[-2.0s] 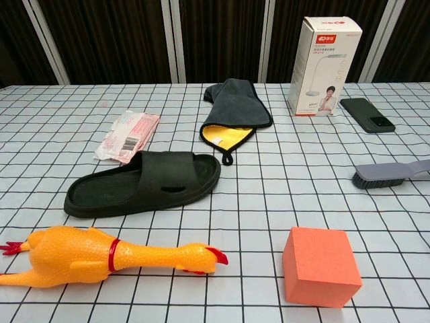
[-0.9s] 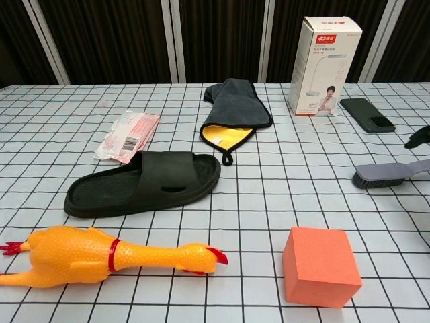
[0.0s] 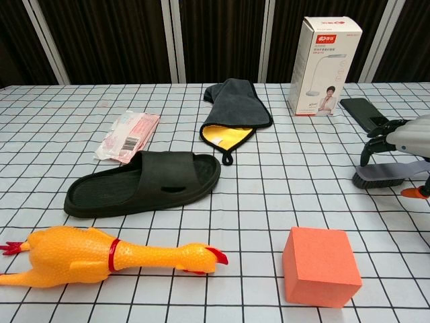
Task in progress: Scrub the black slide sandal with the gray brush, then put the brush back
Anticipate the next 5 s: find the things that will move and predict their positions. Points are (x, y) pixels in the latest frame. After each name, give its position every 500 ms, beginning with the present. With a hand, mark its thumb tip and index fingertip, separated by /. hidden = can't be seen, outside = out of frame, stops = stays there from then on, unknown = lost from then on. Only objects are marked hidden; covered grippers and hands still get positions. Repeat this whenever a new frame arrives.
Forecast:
gray brush: (394, 174) (398, 171) (394, 174) (394, 174) (395, 173) (395, 172) (385, 174) (363, 170) (319, 157) (282, 148) (242, 152)
left robot hand: outside outside outside outside outside outside outside outside (0, 178)/(44, 132) (32, 190)/(77, 153) (64, 201)/(105, 173)
right robot hand: (401, 193)/(363, 165) (383, 188)/(347, 163) (384, 184)/(351, 161) (385, 185)/(358, 166) (382, 186)/(357, 168) (383, 186)/(363, 170) (370, 188)/(354, 171) (349, 186)/(331, 169) (303, 171)/(287, 154) (265, 161)/(249, 143) (231, 166)/(212, 145)

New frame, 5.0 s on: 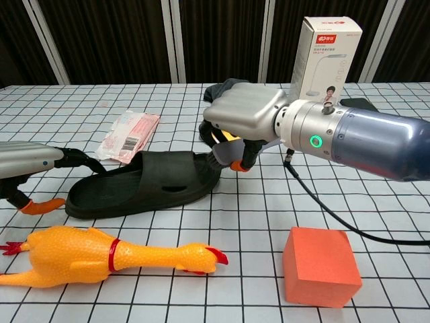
gray brush: (242, 152) (208, 165) (195, 157) (196, 158) (190, 161) (165, 164) (183, 163) (180, 167) (169, 174) (177, 172) (191, 155)
black slide sandal: (144, 185) (154, 186) (157, 186) (156, 185) (151, 186) stops
left robot hand: (64, 201)/(105, 173) (72, 207)/(113, 180) (74, 209)/(115, 180) (75, 209)/(114, 180) (76, 209)/(116, 181) (73, 209)/(112, 181) (73, 207)/(112, 179) (74, 206)/(114, 179) (74, 204)/(114, 179) (72, 202)/(113, 178) (70, 198)/(112, 168)
right robot hand: (231, 166)/(212, 145) (203, 180)/(183, 160) (189, 172)/(171, 151) (190, 171)/(173, 150) (185, 176)/(167, 154) (161, 178)/(144, 155) (179, 176)/(163, 154) (175, 181)/(159, 159) (164, 189)/(146, 165) (171, 187)/(154, 163) (181, 171)/(167, 148)

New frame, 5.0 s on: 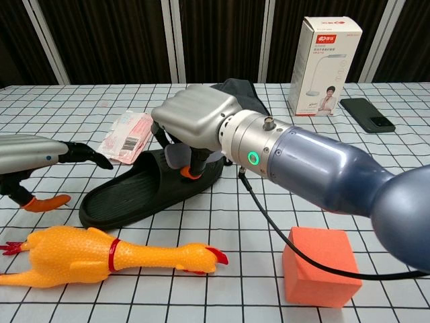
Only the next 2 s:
gray brush: (191, 155) (257, 133) (359, 170) (373, 181) (380, 185)
left robot hand: (70, 198)/(112, 168) (24, 178)/(73, 111) outside outside outside
right robot hand: (181, 171)/(167, 148) (241, 149)/(224, 122) (343, 185)/(328, 164) (354, 195)/(334, 176) (350, 187)/(316, 161)

